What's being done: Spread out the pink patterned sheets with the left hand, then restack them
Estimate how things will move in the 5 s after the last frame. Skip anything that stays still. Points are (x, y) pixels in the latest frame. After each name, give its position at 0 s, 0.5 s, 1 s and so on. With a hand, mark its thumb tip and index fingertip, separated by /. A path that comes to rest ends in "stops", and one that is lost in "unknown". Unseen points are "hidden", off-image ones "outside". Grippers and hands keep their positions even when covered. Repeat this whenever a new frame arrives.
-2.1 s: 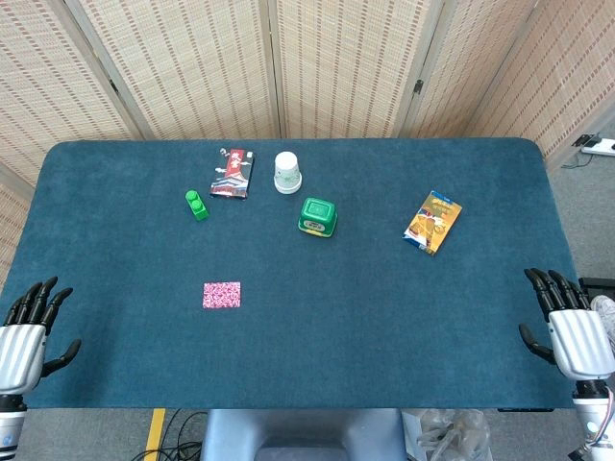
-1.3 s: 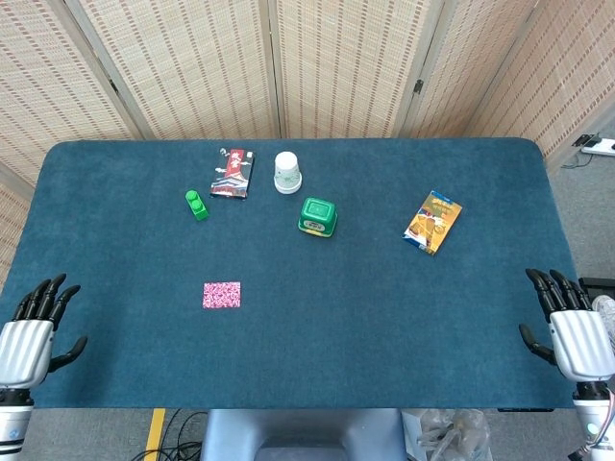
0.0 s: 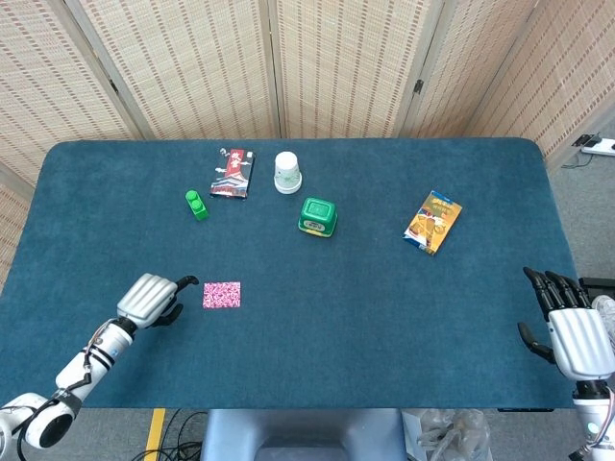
pink patterned sheet: (221, 295) (221, 295) (221, 296) (221, 301) (222, 309) (222, 309) (222, 316) (223, 324) (225, 332) stops
left robot hand: (182, 305)/(198, 282) (192, 310)/(209, 286) (196, 310)/(212, 288) (198, 321)/(215, 299) (198, 334)/(217, 313) (201, 315)/(218, 294) (202, 321)/(218, 300) (202, 332)/(219, 311) (205, 340)/(223, 320) (205, 340)/(222, 320) (209, 341)/(227, 321)
right robot hand: (519, 323)/(524, 268) (519, 324)/(524, 268) (521, 324)/(525, 269) (522, 324)/(527, 268) (525, 324)/(531, 268) (526, 325)/(533, 270) (527, 325)/(533, 270) (528, 325)/(535, 271) (530, 326)/(538, 272) (531, 327)/(540, 272) (534, 328)/(544, 273)

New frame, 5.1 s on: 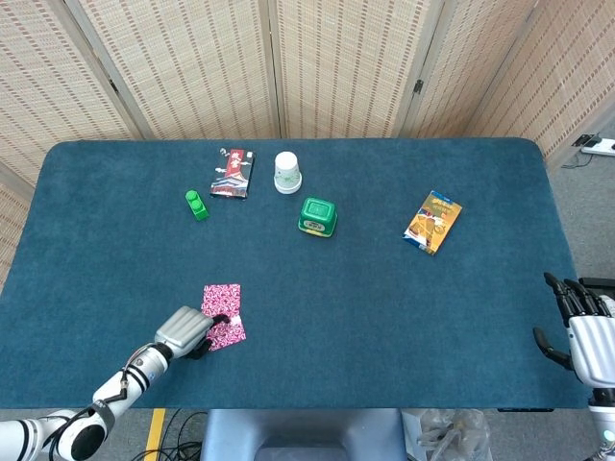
pink patterned sheet: (221, 308) (221, 308) (221, 310) (219, 312) (215, 314) (215, 314) (215, 314) (210, 314) (193, 314) (180, 313) (178, 313)
left robot hand: (210, 342)/(229, 322) (209, 339)/(227, 319) (214, 344)/(233, 324) (206, 333)/(224, 313) (200, 330)/(217, 311) (211, 331)/(229, 312) (222, 329)/(239, 309) (214, 330)/(231, 312) (197, 333)/(213, 315) (186, 333)/(201, 315) (198, 322)/(211, 298)

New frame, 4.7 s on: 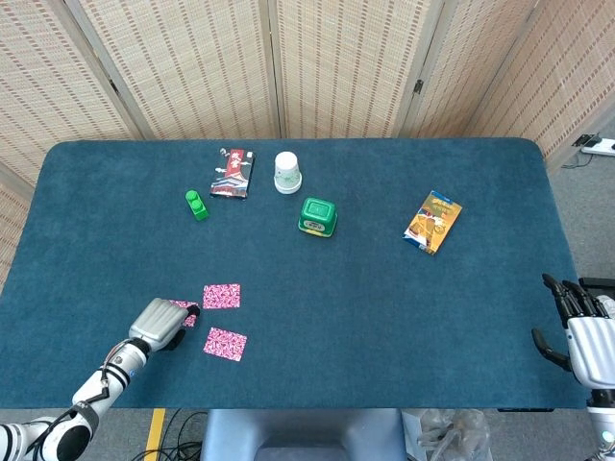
pink patterned sheet: (221, 296) (221, 296) (221, 296) (221, 296) (221, 297) (220, 305) (221, 332) (225, 344) stops
left robot hand: (184, 331)/(198, 314) (208, 316)/(220, 287) (212, 313)/(223, 285) (216, 310)/(225, 283) (215, 312)/(225, 286) (213, 318)/(222, 293) (210, 343)/(223, 319) (214, 356)/(228, 330) (215, 357)/(230, 331) (215, 360)/(230, 332) (207, 341)/(222, 308)

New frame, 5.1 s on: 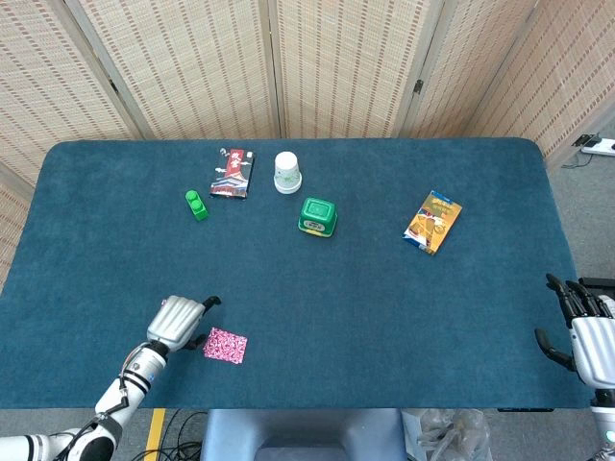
pink patterned sheet: (178, 313) (178, 313) (178, 313) (178, 313) (178, 315) (181, 315) (192, 322) (214, 340) (223, 344) (227, 346) (228, 347)
left robot hand: (205, 336)/(220, 303) (182, 325)/(193, 293) (176, 327)/(184, 299) (177, 327)/(185, 301) (178, 328)/(186, 302) (180, 327)/(189, 302) (190, 335)/(198, 309) (208, 353)/(219, 326) (218, 357)/(229, 329) (223, 359)/(234, 332) (223, 360)/(235, 331)

